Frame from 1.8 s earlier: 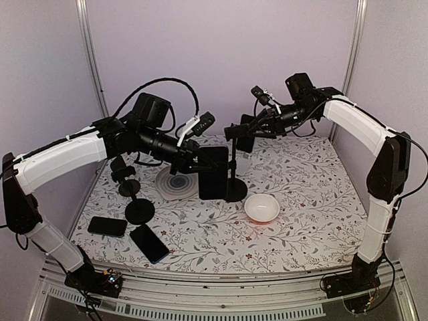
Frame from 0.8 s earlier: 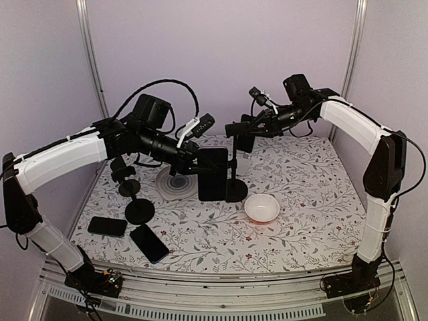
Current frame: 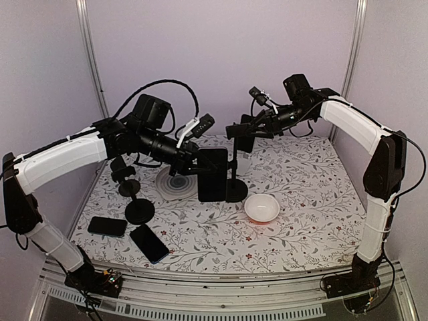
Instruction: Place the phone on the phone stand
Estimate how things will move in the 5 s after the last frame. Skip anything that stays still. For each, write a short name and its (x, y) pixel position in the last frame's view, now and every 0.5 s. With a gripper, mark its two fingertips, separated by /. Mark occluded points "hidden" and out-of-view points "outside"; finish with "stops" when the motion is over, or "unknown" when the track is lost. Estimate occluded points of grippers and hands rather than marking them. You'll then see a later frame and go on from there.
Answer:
black smartphone: (213, 175) (212, 176) (212, 176) (212, 177) (214, 172) (217, 162) (220, 152) (217, 149) (213, 148) (206, 151) (206, 150)
tall black clamp phone stand: (235, 167) (235, 167) (235, 167) (235, 167) (232, 169) (223, 178) (213, 188) stops
robot's left gripper: (215, 168)/(215, 169) (215, 170)/(215, 171) (215, 170)/(215, 171) (215, 170)/(215, 171) (215, 169)/(215, 170) (216, 143)/(216, 144) (221, 144)/(221, 145) (223, 135)/(222, 136) (214, 142)/(214, 143) (205, 148)/(205, 149) (206, 144)/(206, 145)
robot's right gripper: (246, 135)/(246, 130) (246, 135)/(247, 129) (248, 134)/(249, 128) (248, 132)/(248, 129) (247, 131)/(246, 128) (227, 138)/(226, 136) (223, 152)/(221, 149) (223, 151)/(221, 148) (222, 151)/(220, 148) (223, 152)/(222, 149) (225, 153)/(223, 149)

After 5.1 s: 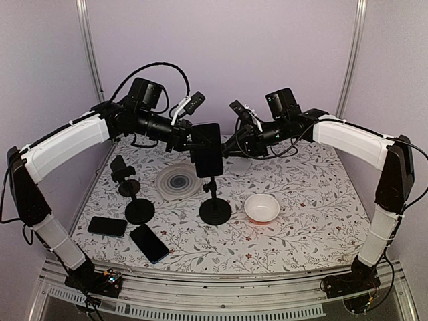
black smartphone: (207, 150) (207, 150) (207, 148) (217, 140) (246, 121) (287, 110) (290, 113) stops
tall black clamp phone stand: (213, 189) (213, 189) (213, 188) (221, 181) (243, 162) (282, 148) (285, 150) stops
robot's left gripper: (207, 144)/(208, 145) (209, 144)/(209, 145) (209, 143)/(210, 144) (188, 147)/(200, 161) (181, 133)/(197, 146) (183, 132)/(199, 145) (177, 129)/(196, 139) (157, 142)/(180, 143) (123, 162)/(148, 158) (110, 178)/(129, 176) (114, 179)/(119, 178)
robot's right gripper: (224, 155)/(222, 151) (227, 160)/(221, 152) (219, 154)/(217, 151) (222, 146)/(221, 143) (254, 124)/(254, 123) (293, 114)/(294, 113) (297, 115)/(299, 115) (301, 102)/(307, 97) (306, 115)/(309, 107) (284, 162)/(278, 151) (282, 164)/(275, 154)

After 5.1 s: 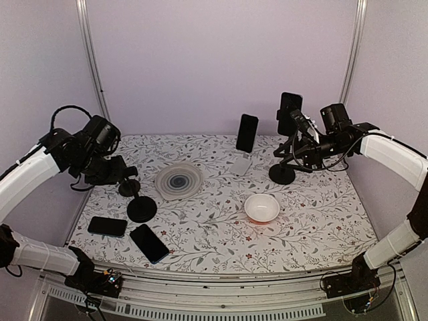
short black clamp phone stand: (136, 197) (158, 196) (202, 176) (220, 174) (223, 176) (228, 175) (232, 178) stops
robot's left gripper: (115, 179)/(118, 178) (135, 167)/(138, 167) (177, 151)/(179, 151) (201, 148)/(204, 147) (203, 151)/(206, 151) (211, 152)/(213, 152) (216, 156)/(219, 155) (198, 149)/(227, 146) (149, 211)/(178, 204) (131, 237)/(155, 221) (129, 242)/(150, 226)
robot's right gripper: (281, 165)/(275, 155) (279, 167)/(273, 157) (278, 165)/(273, 157) (277, 167)/(271, 160) (275, 169)/(270, 162) (275, 170)/(270, 162) (273, 169)/(270, 162) (273, 169)/(270, 162) (273, 170)/(270, 161) (273, 171)/(269, 162) (273, 174)/(269, 166)

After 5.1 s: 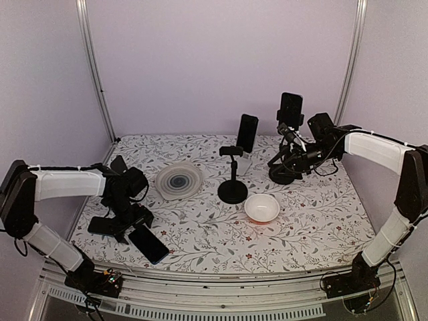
black smartphone with blue edge: (148, 244) (153, 240) (165, 230) (173, 217) (177, 198) (181, 178) (189, 166) (202, 154) (207, 150) (211, 149) (216, 143)
robot's left gripper: (128, 243)/(149, 227) (132, 243)/(151, 231) (150, 223)/(168, 213) (160, 207)/(179, 198) (159, 186)/(179, 176) (160, 169)/(178, 156) (161, 165)/(185, 146) (167, 140)/(186, 139) (204, 138)/(207, 141) (205, 134)/(208, 139) (212, 132)/(212, 132)
robot's right gripper: (273, 174)/(269, 166) (273, 176)/(269, 167) (272, 168)/(269, 160) (244, 167)/(241, 156) (207, 190)/(209, 179) (195, 186)/(199, 178) (193, 180)/(194, 180) (216, 169)/(216, 168) (219, 168)/(219, 167) (224, 165)/(224, 165) (228, 161)/(227, 160)

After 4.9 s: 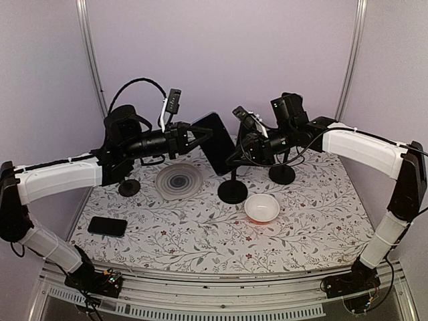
short black clamp phone stand: (233, 177) (233, 177) (233, 177) (233, 177) (230, 181) (222, 190) (213, 200) (207, 207) stops
black smartphone with blue edge: (216, 144) (213, 140) (203, 150) (200, 156) (199, 155) (202, 159) (210, 170) (213, 177) (206, 182) (209, 175) (212, 171)
robot's left gripper: (212, 132)/(212, 133) (208, 122)/(208, 122) (202, 141)/(202, 142) (201, 143)/(201, 144) (200, 144)/(200, 145) (203, 144)/(203, 145) (216, 164)/(215, 165) (212, 165)/(211, 165) (204, 173)/(204, 174) (210, 159)/(209, 159) (213, 158)/(212, 158)
robot's right gripper: (228, 162)/(227, 161) (257, 143)/(258, 136) (246, 155)/(251, 148) (238, 154)/(242, 149) (239, 154)/(240, 153) (223, 170)/(222, 168) (216, 179)/(215, 176) stops

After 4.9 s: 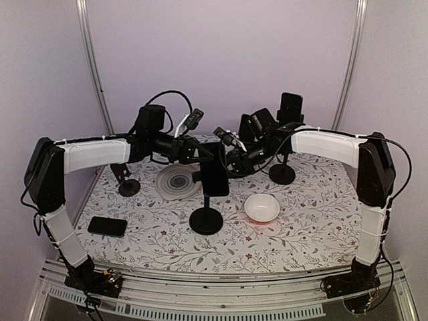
short black clamp phone stand: (206, 206) (205, 205) (201, 204) (200, 203) (200, 203) (200, 203) (203, 198) (217, 177) (217, 161) (216, 159) (215, 158)
black smartphone with blue edge: (214, 169) (206, 176) (196, 178) (195, 177) (195, 177) (194, 176) (198, 170) (213, 149) (215, 135) (213, 134) (210, 132)
robot's left gripper: (213, 157)/(212, 157) (205, 163)/(204, 164) (195, 166)/(194, 167) (194, 165)/(194, 165) (194, 165)/(194, 165) (193, 164)/(193, 165) (183, 149)/(190, 154) (180, 145)/(188, 150) (171, 150)/(181, 153) (156, 153)/(170, 153) (135, 162)/(153, 158)
robot's right gripper: (216, 177)/(215, 175) (215, 177)/(214, 175) (214, 179)/(213, 176) (212, 180)/(211, 177) (209, 183)/(206, 178) (201, 185)/(201, 183) (209, 176)/(209, 174) (231, 155)/(233, 153) (219, 142)/(221, 141) (214, 140)/(216, 139) (217, 137)/(223, 134)

